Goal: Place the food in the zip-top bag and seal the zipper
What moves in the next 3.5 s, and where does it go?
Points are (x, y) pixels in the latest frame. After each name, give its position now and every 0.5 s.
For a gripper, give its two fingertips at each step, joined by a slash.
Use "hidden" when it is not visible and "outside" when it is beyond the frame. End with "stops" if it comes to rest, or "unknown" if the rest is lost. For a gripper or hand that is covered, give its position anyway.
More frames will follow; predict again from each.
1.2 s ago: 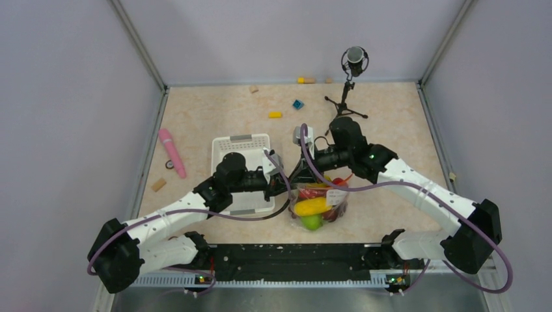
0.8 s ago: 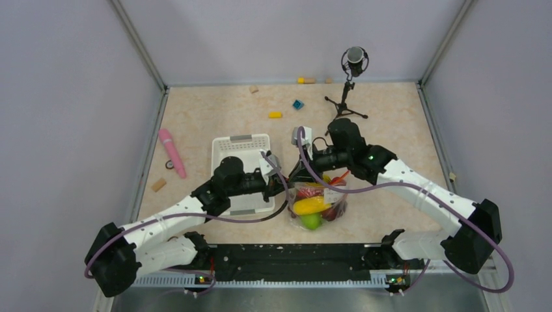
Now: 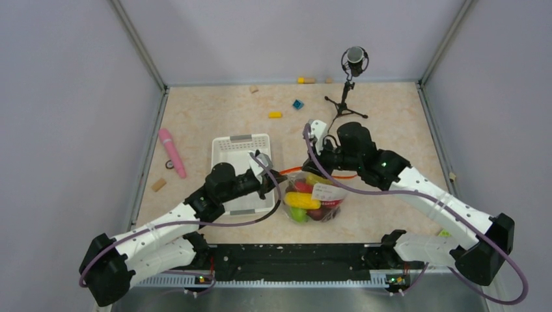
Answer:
clear zip-top bag of toy food: (317, 195) (316, 189) (314, 185) (314, 181) (319, 177) (329, 173) stops
robot's left gripper: (286, 176)/(286, 176) (284, 170)/(284, 170) (280, 163)/(280, 163) (278, 153)/(278, 153) (278, 150)/(282, 152) (258, 137)/(281, 144) (241, 144)/(266, 145) (225, 148)/(250, 146)
robot's right gripper: (303, 166)/(304, 165) (323, 162)/(323, 162) (340, 167)/(341, 167) (350, 173)/(351, 173) (354, 177)/(355, 177) (375, 179)/(376, 179) (375, 189)/(392, 194) (386, 158)/(413, 173)

